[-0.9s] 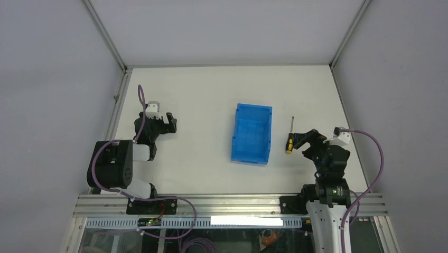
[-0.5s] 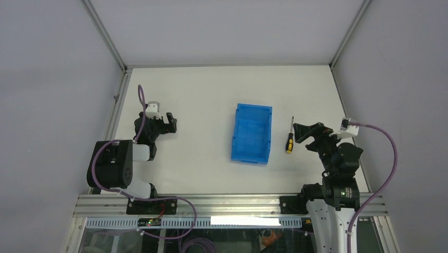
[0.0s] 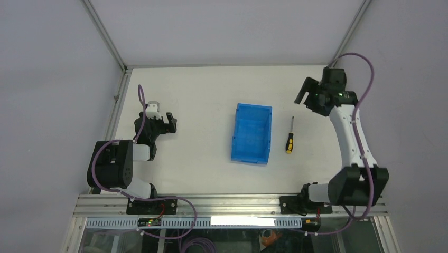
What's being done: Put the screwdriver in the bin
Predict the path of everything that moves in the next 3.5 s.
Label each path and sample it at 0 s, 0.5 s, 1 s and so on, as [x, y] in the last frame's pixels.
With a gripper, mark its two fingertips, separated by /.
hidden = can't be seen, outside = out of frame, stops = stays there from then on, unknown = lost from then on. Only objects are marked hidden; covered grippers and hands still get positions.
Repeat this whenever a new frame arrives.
black and yellow screwdriver: [290, 137] [290, 137] [289, 132] [285, 117] [256, 124] [249, 139] stops
robot's right gripper: [296, 101]/[313, 109] [284, 139]/[296, 142] [292, 136]/[294, 136] [293, 118]/[296, 119] [253, 126]/[256, 126] [247, 144]/[250, 143] [247, 139]/[255, 138] [266, 109]/[289, 111]

